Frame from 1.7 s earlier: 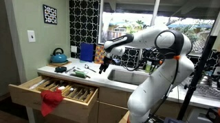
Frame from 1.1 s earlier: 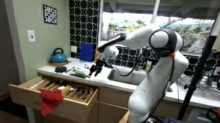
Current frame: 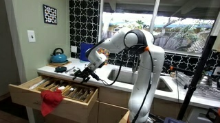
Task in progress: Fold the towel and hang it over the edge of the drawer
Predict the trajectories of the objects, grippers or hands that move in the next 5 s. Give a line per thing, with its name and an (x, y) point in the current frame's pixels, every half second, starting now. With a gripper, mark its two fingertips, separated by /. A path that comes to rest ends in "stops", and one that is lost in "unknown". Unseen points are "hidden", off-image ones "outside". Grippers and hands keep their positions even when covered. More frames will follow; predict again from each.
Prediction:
red towel: (51, 100) (51, 100) (51, 100) (51, 100) (51, 100) (53, 100) (62, 96) (73, 88) (78, 84) (82, 81) (86, 75)
gripper: (80, 84)/(73, 80) (75, 91)/(69, 86) (71, 99)/(64, 93) (66, 99)/(60, 93) (62, 99)/(60, 97) (61, 95)/(61, 95) (68, 87)/(68, 86) (76, 76)/(76, 75) (78, 74)/(78, 73) (81, 71)/(80, 71) (86, 65)/(86, 65)

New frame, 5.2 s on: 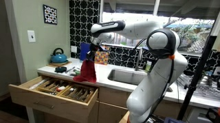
red towel: (87, 72) (93, 70) (99, 71) (102, 74) (104, 76) (105, 77) (106, 77) (106, 77) (105, 77) (103, 76) (102, 76)
gripper: (87, 63)/(87, 63) (93, 60)/(93, 60) (100, 63)/(100, 64) (101, 64)/(100, 64) (106, 68)/(106, 68) (107, 68)/(107, 68) (110, 69)/(109, 69) (109, 72)/(108, 72) (105, 71)/(105, 71) (103, 70)/(102, 70) (103, 69)/(101, 70)

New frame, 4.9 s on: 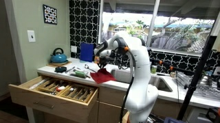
gripper: (103, 69)/(101, 70) (103, 67)/(99, 68) (104, 63)/(98, 64) (107, 64)/(101, 65) (111, 69)/(104, 69) (110, 71)/(104, 70) (109, 73)/(103, 71) (116, 76)/(111, 73) (118, 79)/(113, 76) (118, 80)/(113, 77) (118, 83)/(114, 80)

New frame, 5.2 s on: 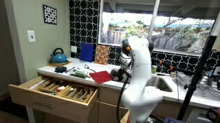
gripper: (117, 83)/(112, 80) (114, 83)/(110, 80) (113, 81)/(110, 79) (114, 78)/(113, 77) (113, 77)/(112, 77) (112, 77)/(110, 76) (117, 80)/(113, 78) (116, 83)/(112, 79) (115, 83)/(111, 79) (113, 83)/(111, 80) (112, 82)/(111, 80)

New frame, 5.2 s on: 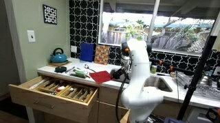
red towel: (101, 77) (101, 77) (98, 77) (97, 76) (97, 76) (96, 75) stops
gripper: (112, 80)/(111, 79) (110, 77)/(109, 76) (106, 74)/(106, 74) (101, 71)/(101, 71) (97, 72)/(97, 72) (94, 72)/(94, 72) (93, 71)/(90, 70) (95, 69)/(90, 67) (102, 66)/(97, 65) (104, 66)/(99, 65) (106, 68)/(101, 67)

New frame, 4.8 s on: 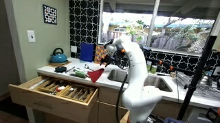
red towel: (96, 74) (96, 74) (96, 75) (96, 74) (96, 73) (96, 66) (87, 61) (84, 63) (75, 68) (72, 77) (70, 84)
gripper: (105, 67)/(101, 66) (107, 70)/(102, 69) (105, 71)/(101, 70) (103, 71)/(101, 71) (101, 65)/(100, 65) (96, 53)/(95, 53) (89, 48)/(89, 48) (86, 49)/(85, 48) (77, 52)/(77, 51) (72, 65)/(72, 65) (71, 72)/(70, 72)

